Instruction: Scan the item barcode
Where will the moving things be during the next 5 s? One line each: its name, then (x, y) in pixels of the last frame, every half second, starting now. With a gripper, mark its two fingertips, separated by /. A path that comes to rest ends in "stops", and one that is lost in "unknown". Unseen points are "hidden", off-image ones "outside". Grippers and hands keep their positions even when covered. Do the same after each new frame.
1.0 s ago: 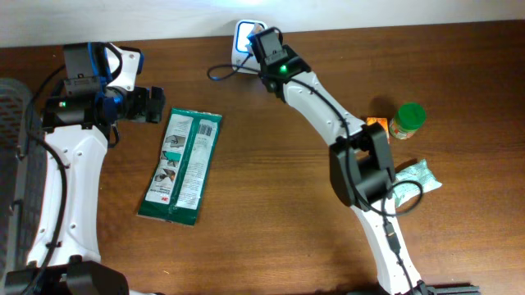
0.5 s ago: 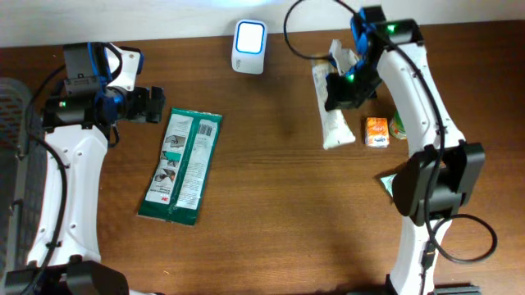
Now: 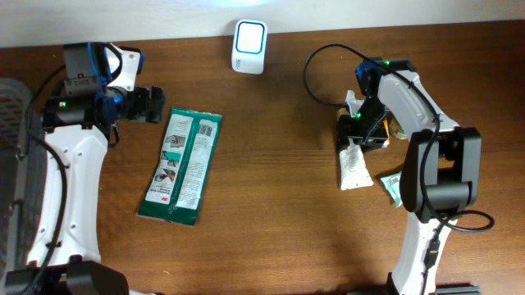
green 3M packet: (180, 166) (180, 166) (180, 166) (194, 165) (228, 162) (242, 161) (252, 135) (269, 94) (286, 52) (285, 41) hidden
robot's left gripper: (119, 88)/(162, 96) (119, 88)/(162, 96) (151, 110)/(151, 110) (171, 162)/(171, 162) (218, 162)/(218, 162) (221, 164)/(221, 164) (169, 116)/(178, 114) (131, 109)/(167, 103) stops
robot's right gripper: (339, 151)/(357, 152) (237, 119)/(269, 119) (239, 123)/(271, 123) (240, 125)/(272, 125) (247, 146)/(273, 150) (233, 151)/(240, 153) (250, 128)/(251, 128) (287, 20)/(287, 20) (288, 41)/(288, 40) (283, 33)/(283, 33) (306, 32)/(307, 32)

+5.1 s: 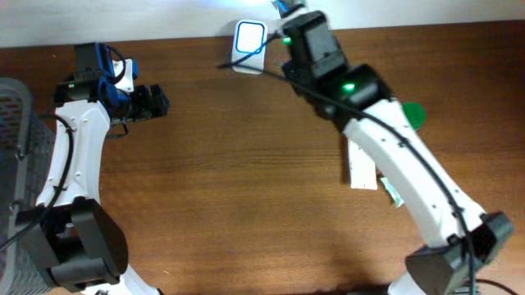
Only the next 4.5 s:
green 3M packet: hidden (350, 160) (317, 162) stops
robot's left gripper: (131, 109)/(167, 102) (131, 109)/(167, 102) (130, 108)/(167, 102) (130, 108)/(167, 102) (130, 108)/(167, 102) (130, 108)/(167, 102) (130, 108)/(166, 102) (107, 122)/(155, 122) (134, 187)/(179, 189) (131, 186)/(177, 188)
robot's right gripper: (310, 55)/(310, 55) (348, 147)/(349, 147) (378, 94)/(421, 92) (413, 104)/(473, 98) (370, 162)/(415, 154) (360, 179)/(402, 171) stops

